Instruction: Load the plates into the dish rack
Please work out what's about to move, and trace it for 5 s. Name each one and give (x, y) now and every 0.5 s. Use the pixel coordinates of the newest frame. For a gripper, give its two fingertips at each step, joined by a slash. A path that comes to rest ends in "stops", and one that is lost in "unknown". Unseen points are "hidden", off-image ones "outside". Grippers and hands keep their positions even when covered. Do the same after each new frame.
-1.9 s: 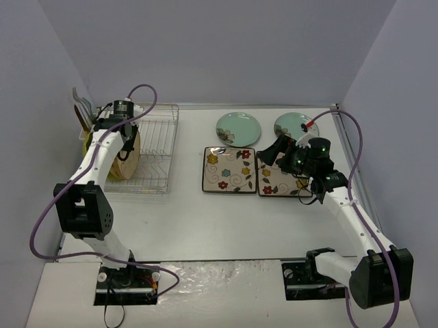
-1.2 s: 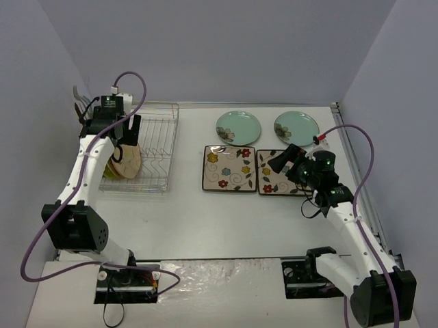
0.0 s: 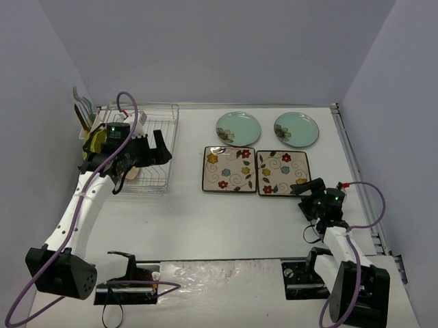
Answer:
square floral plate: (284, 174) (284, 173) (284, 172) (285, 171) (286, 168) (285, 166) stops
robot's left gripper: (146, 159)/(170, 156) (151, 157)/(175, 155) (155, 158)/(179, 156) (179, 164)/(201, 160) (218, 180)/(238, 172) (242, 177)/(260, 164) (256, 179)/(271, 165) (266, 175)/(273, 166) (268, 172)/(270, 170) (269, 169)/(271, 166) (267, 168)/(268, 165)
robot's right gripper: (292, 187)/(300, 204) (294, 183)/(298, 197) (296, 190)/(297, 192) (300, 184)/(300, 186) (299, 182)/(298, 184) (299, 178)/(298, 179) (298, 178)/(298, 180) (297, 177)/(296, 179) (295, 178)/(295, 180) (295, 172)/(294, 176) (293, 160)/(293, 172)

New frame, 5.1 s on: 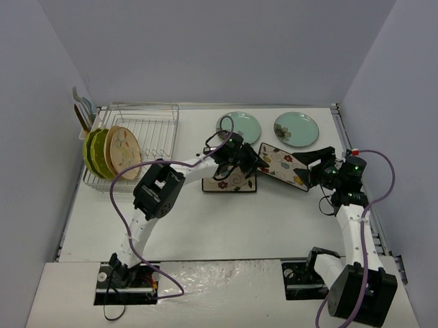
square floral plate: (283, 167) (271, 156) (245, 144) (177, 133) (145, 134) (122, 138) (129, 146) stops
robot's left gripper: (267, 167)/(268, 165) (263, 163)/(265, 162) (234, 144)/(236, 144) (168, 134)/(171, 133) (120, 126)/(124, 126) (111, 131)/(115, 131) (120, 141)/(123, 142) (120, 144)/(123, 144) (109, 143)/(121, 144) (99, 142)/(128, 140) (105, 141)/(134, 136)
robot's right gripper: (294, 154)/(295, 168) (294, 142)/(301, 158) (291, 133)/(301, 145) (285, 140)/(295, 150) (282, 145)/(292, 157) (280, 148)/(291, 160) (279, 150)/(290, 162) (278, 154)/(289, 166) (275, 156)/(287, 168) (262, 166)/(276, 176) (248, 169)/(262, 174)

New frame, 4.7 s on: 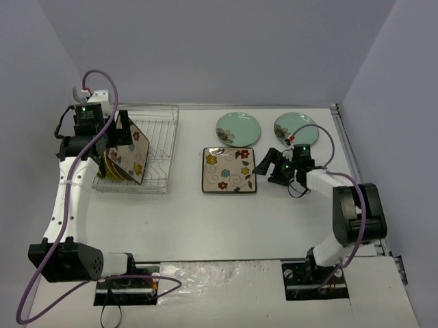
square floral plate: (229, 169) (229, 169) (228, 169) (226, 171) (227, 176) (233, 172) (240, 174) (242, 175) stops
robot's left gripper: (97, 139)/(127, 136) (113, 144)/(140, 140) (131, 149)/(157, 147) (162, 162)/(187, 162) (190, 184)/(213, 179) (197, 191)/(218, 181) (206, 198)/(226, 185) (214, 197)/(231, 182) (220, 191)/(229, 180) (224, 187)/(227, 181) (226, 182)/(227, 179)
robot's right gripper: (254, 171)/(268, 178) (245, 166)/(257, 170) (243, 164)/(252, 168) (247, 169)/(248, 169) (249, 174)/(251, 176) (255, 172)/(256, 173) (262, 177)/(263, 178) (258, 181)/(259, 183) (256, 184)/(257, 185) (256, 185)/(257, 187) (257, 186)/(258, 191)

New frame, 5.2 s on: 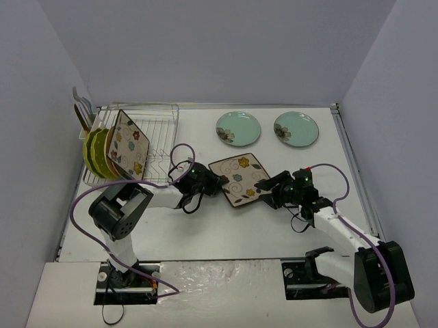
square floral plate: (241, 180) (239, 176) (235, 167) (217, 154) (168, 128) (140, 123) (130, 132) (133, 136) (134, 139) stops
robot's left gripper: (225, 182)/(227, 179) (223, 178)/(225, 176) (220, 166)/(223, 165) (205, 152)/(208, 152) (150, 123)/(154, 123) (127, 116)/(131, 116) (120, 120)/(124, 121) (127, 126)/(130, 127) stops
robot's right gripper: (256, 186)/(259, 195) (258, 177)/(267, 191) (264, 163)/(277, 174) (270, 157)/(284, 169) (271, 154)/(285, 165) (272, 154)/(286, 165) (272, 155)/(287, 166) (272, 157)/(287, 168) stops

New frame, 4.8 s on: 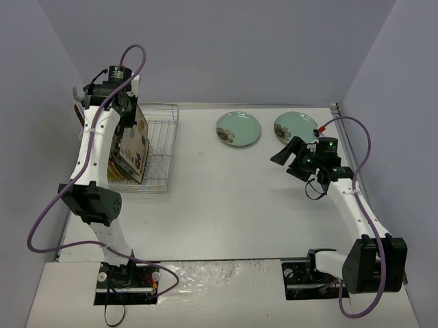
square floral plate: (133, 138) (136, 144) (138, 148) (137, 148) stops
robot's left gripper: (124, 126)/(128, 126) (126, 129)/(130, 129) (132, 136)/(136, 136) (129, 136)/(134, 136) (122, 135)/(129, 136) (119, 135)/(134, 136) (107, 125)/(132, 126) (106, 138)/(136, 134) (110, 154)/(140, 150) (112, 159)/(141, 155) (132, 161)/(160, 159)
robot's right gripper: (272, 159)/(287, 170) (272, 159)/(287, 170) (275, 158)/(289, 169) (275, 158)/(289, 169) (275, 158)/(289, 169) (275, 156)/(290, 168) (281, 148)/(295, 162) (296, 144)/(305, 159) (300, 140)/(305, 153) (304, 145)/(304, 146) (307, 147)/(307, 149)

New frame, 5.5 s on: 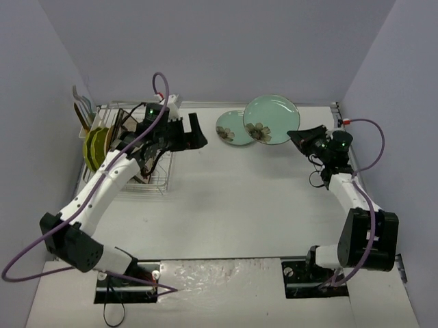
round teal flower plate: (271, 120) (250, 134) (242, 137) (242, 139) (222, 151) (159, 140) (143, 143) (144, 148) (147, 152) stops
robot's left gripper: (182, 146)/(207, 143) (209, 143)/(228, 139) (218, 140)/(229, 136) (223, 138)/(225, 137) (206, 149)/(209, 148) (136, 134)/(140, 134) (129, 137)/(133, 138) (131, 141)/(135, 142) (137, 147)/(141, 148) (123, 145)/(142, 147) (128, 131)/(154, 129)
robot's right gripper: (289, 133)/(289, 135) (269, 146)/(270, 147) (265, 146)/(265, 147) (263, 147)/(263, 148) (261, 147)/(271, 156) (261, 148)/(273, 157) (261, 149)/(274, 158) (261, 151)/(274, 160) (262, 152)/(276, 162) (261, 145)/(274, 157) (255, 137)/(267, 148)

